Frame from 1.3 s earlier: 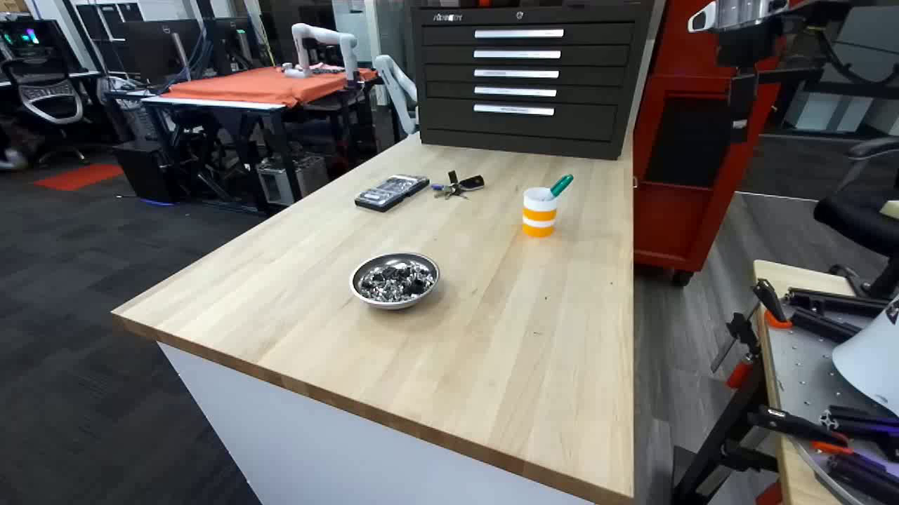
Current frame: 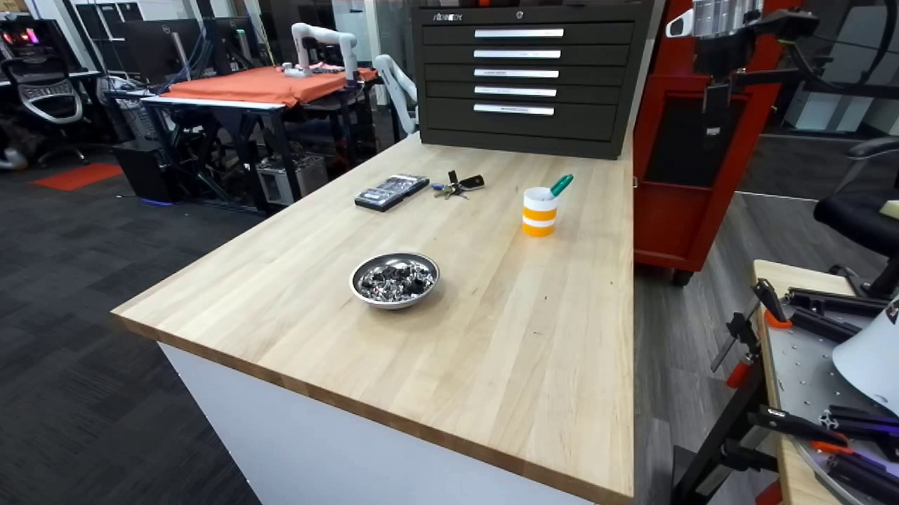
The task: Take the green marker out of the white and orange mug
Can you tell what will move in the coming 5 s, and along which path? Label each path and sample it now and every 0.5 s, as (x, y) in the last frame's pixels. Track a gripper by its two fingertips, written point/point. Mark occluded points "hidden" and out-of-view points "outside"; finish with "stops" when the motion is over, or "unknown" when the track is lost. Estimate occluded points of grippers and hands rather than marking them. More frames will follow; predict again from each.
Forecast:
robot gripper: (711, 147)/(705, 132) (674, 145)/(672, 130) (642, 144)/(643, 129) (618, 152)/(622, 137) (598, 164)/(597, 150) (590, 171)/(586, 158) (582, 178)/(575, 166) (575, 185)/(565, 173) (570, 189)/(560, 178) (564, 191)/(558, 183) (561, 191)/(556, 185)

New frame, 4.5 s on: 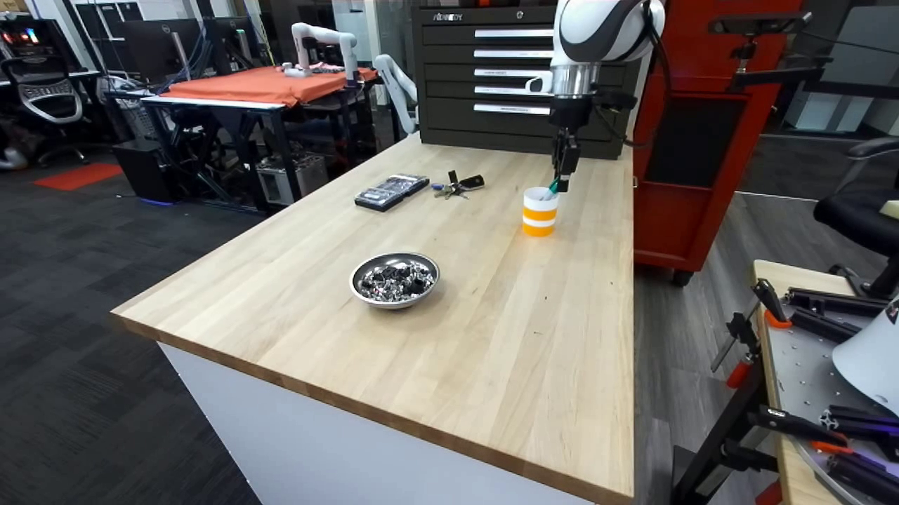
green marker: (546, 199) (544, 199) (553, 184) (557, 157) (542, 149) (536, 165) (533, 190) (527, 215) (523, 237) (528, 256) (532, 271)
robot gripper: (563, 191)/(558, 184) (561, 191)/(556, 185) (571, 174)/(567, 168) (576, 144)/(572, 138) (563, 138)/(559, 132) (557, 152)/(552, 147) (553, 176)/(548, 171) (547, 206)/(543, 200) (542, 231)/(540, 222) (547, 244)/(547, 228) (551, 254)/(552, 233)

